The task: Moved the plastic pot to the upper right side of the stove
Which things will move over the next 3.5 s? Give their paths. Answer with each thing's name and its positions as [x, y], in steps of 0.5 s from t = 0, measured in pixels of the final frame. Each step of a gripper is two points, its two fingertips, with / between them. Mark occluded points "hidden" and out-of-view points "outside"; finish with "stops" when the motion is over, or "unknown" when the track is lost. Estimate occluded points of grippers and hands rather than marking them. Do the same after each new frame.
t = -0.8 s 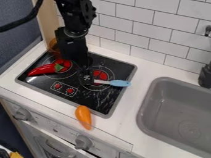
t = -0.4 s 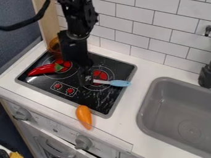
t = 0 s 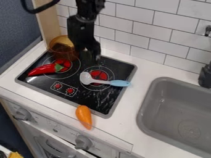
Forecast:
amber plastic pot: [64, 48] [64, 48] [64, 48] [64, 48] [66, 45] [74, 43] [104, 46] [126, 51]
black robot gripper: [84, 61]/[98, 60] [81, 62]/[92, 60] [78, 63]/[87, 59] [75, 64]/[82, 58] [75, 58]/[80, 54] [82, 53]/[86, 51] [111, 57]/[115, 55] [132, 64]/[135, 61]

